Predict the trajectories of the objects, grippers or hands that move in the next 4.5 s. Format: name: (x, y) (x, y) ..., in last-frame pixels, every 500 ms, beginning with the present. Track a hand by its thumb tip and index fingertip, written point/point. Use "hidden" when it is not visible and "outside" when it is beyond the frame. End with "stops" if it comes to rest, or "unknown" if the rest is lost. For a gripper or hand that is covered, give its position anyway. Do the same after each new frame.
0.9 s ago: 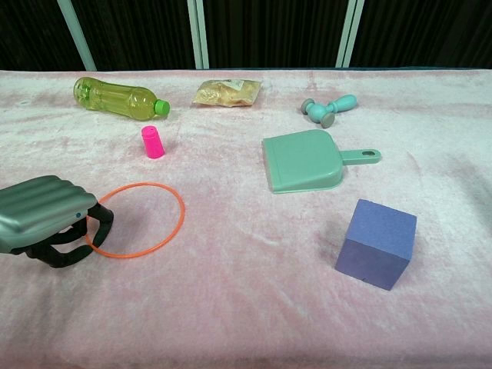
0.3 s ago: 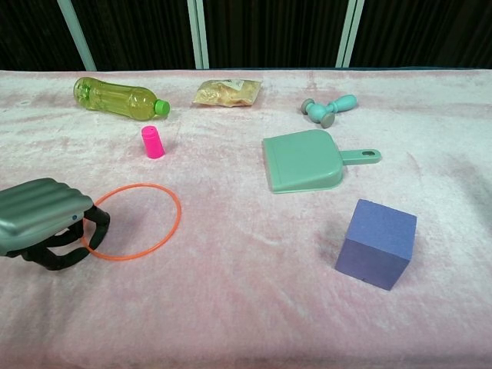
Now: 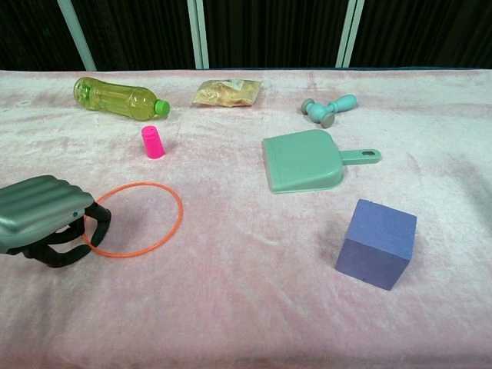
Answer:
orange plastic ring: (133, 220) (135, 217) (144, 164) (171, 118) (171, 112) (163, 124) (163, 150) (163, 155) stops
five-fingered robot hand: (89, 248)/(93, 245) (92, 244)/(96, 241) (99, 196)/(103, 193) (128, 147)/(132, 144) (134, 137)/(138, 134) (131, 146)/(134, 143) (134, 173)/(143, 159) (136, 182)/(156, 154) (123, 170)/(151, 131) outside

